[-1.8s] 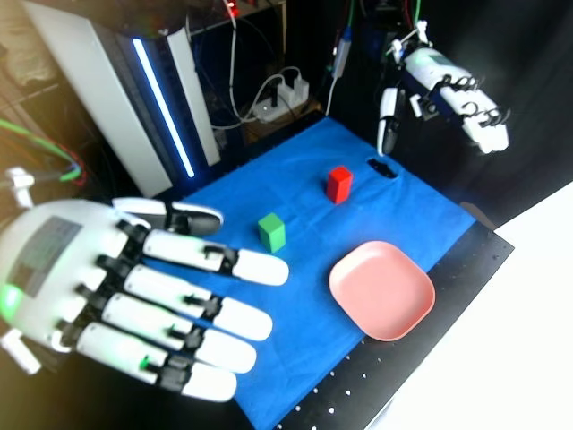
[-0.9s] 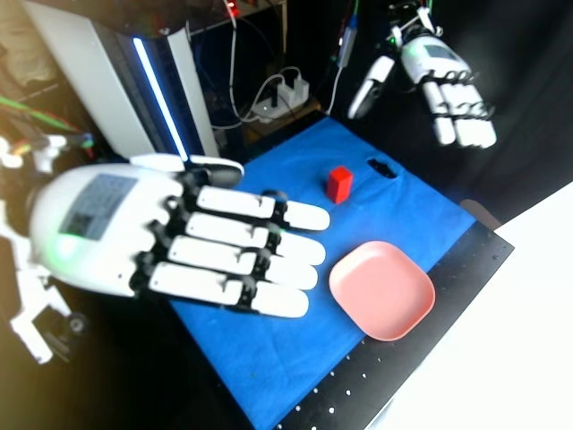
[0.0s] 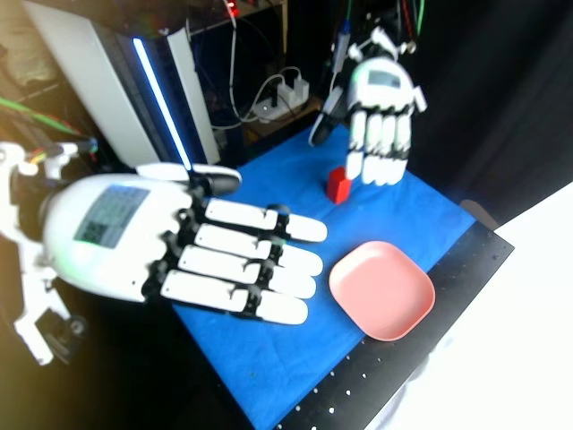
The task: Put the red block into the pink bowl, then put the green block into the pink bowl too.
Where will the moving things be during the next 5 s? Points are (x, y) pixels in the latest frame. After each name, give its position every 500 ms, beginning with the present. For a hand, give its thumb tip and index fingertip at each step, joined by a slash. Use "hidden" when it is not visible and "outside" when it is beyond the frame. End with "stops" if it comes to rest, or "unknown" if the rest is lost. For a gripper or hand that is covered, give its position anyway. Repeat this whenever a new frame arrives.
red block: (339, 185) (339, 185) (339, 185) (340, 182) (346, 181) (364, 179) (401, 180) (424, 191) (416, 212) (395, 234) (384, 249)
left robot hand: (240, 181)/(326, 232) (240, 181)/(324, 236) (240, 180)/(324, 238) (240, 179)/(325, 238) (241, 180)/(325, 236) (242, 180)/(327, 236) (249, 181)/(335, 235) (261, 179)/(350, 227) (269, 176)/(360, 219) (272, 171)/(365, 212) (274, 171)/(367, 207)
right robot hand: (312, 145)/(351, 178) (319, 162)/(355, 203) (320, 172)/(342, 208) (328, 180)/(340, 205) (337, 182)/(348, 202) (353, 181)/(368, 201) (385, 183)/(408, 202) (404, 196)/(434, 216) (396, 214)/(425, 237) (379, 233)/(403, 261) (371, 241)/(391, 274)

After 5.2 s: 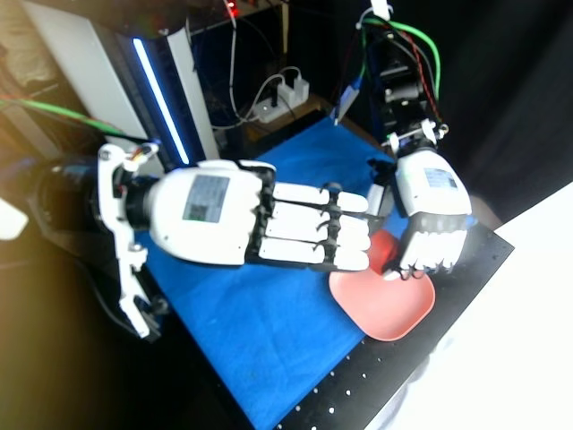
red block: (381, 253) (384, 255) (381, 274) (373, 291) stops
left robot hand: (275, 171)/(367, 205) (277, 170)/(368, 204) (278, 169)/(369, 202) (278, 168)/(369, 200) (277, 159)/(369, 191) (261, 164)/(344, 197) (255, 174)/(333, 201) (248, 184)/(317, 217) (256, 193)/(310, 227) (260, 213)/(297, 237) (268, 214)/(298, 235)
right robot hand: (370, 241)/(388, 277) (372, 245)/(391, 279) (372, 254)/(401, 297) (370, 252)/(406, 301) (400, 227)/(437, 258) (412, 212)/(443, 236) (397, 188)/(463, 219) (370, 161)/(443, 176) (359, 151)/(426, 155) stops

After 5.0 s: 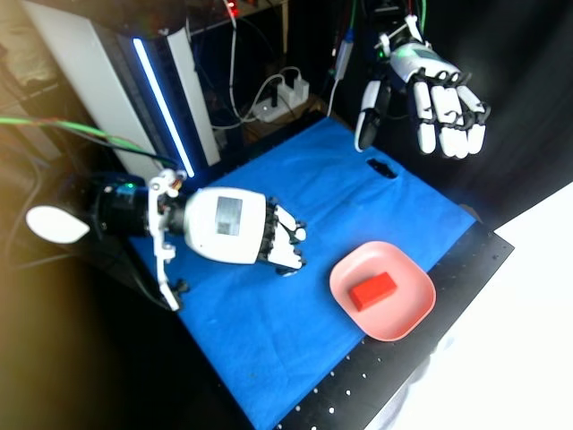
left robot hand: (268, 214)/(298, 235) (281, 209)/(310, 229) (294, 204)/(322, 223) (307, 199)/(334, 218) (323, 211)/(347, 238) (337, 237)/(365, 259) (345, 256)/(374, 280) (350, 274)/(381, 300) (355, 292)/(389, 320) (369, 294)/(400, 322) (385, 292)/(411, 319)
right robot hand: (360, 150)/(428, 152) (349, 153)/(412, 159) (338, 155)/(396, 166) (328, 158)/(381, 173) (313, 156)/(366, 175) (314, 157)/(359, 175) (310, 158)/(352, 174) (305, 158)/(345, 173) (300, 158)/(337, 172) (293, 157)/(326, 172) (285, 156)/(315, 171)

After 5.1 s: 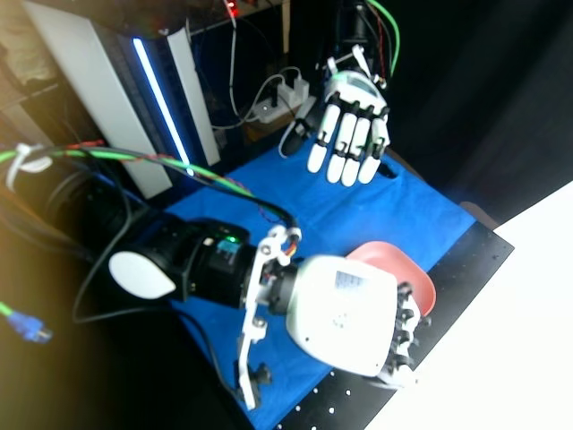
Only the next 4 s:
left robot hand: (388, 291)/(414, 319) (397, 289)/(423, 318) (405, 287)/(430, 318) (408, 288)/(434, 320) (406, 292)/(433, 326) (407, 290)/(436, 327) (408, 287)/(441, 326) (408, 270)/(442, 307) (398, 234)/(454, 276)
right robot hand: (283, 156)/(312, 171) (276, 155)/(305, 172) (271, 154)/(300, 171) (271, 152)/(298, 167) (270, 150)/(298, 165) (268, 148)/(298, 163) (267, 147)/(297, 161) (274, 151)/(308, 165) (295, 159)/(341, 175)

